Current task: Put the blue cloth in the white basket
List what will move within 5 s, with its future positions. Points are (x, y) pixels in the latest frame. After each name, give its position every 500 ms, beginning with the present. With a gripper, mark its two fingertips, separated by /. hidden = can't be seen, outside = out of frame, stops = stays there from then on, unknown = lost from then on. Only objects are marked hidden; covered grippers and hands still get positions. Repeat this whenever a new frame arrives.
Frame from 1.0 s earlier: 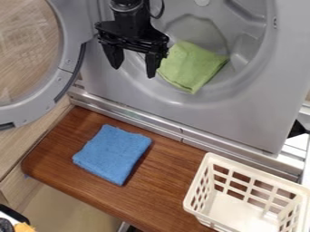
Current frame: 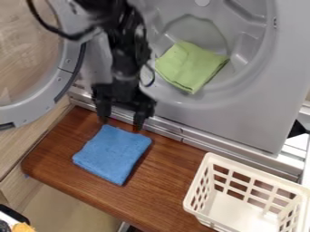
blue cloth: (112, 154) (112, 154) (112, 155) (110, 155) (101, 149) (109, 144) (160, 150) (215, 176) (239, 197) (232, 205) (228, 205)
white basket: (249, 200) (249, 200) (249, 200) (249, 200) (249, 200) (249, 200) (249, 200) (249, 200) (249, 200) (244, 200) (238, 199)
black robot gripper: (104, 121)/(138, 130) (106, 132)/(133, 140) (109, 144)/(129, 149) (109, 151)/(122, 155) (101, 141)/(109, 145) (109, 133)/(119, 137) (157, 136)/(169, 141) (215, 164)/(226, 171) (239, 185)/(249, 194) (226, 198)/(237, 209) (214, 197)/(232, 215)

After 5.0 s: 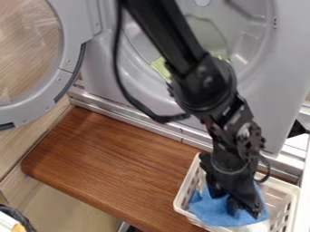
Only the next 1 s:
blue cloth: (228, 205) (228, 213) (228, 214)
black robot gripper: (214, 197)/(232, 215) (211, 167)/(243, 193) (170, 140)/(205, 162)

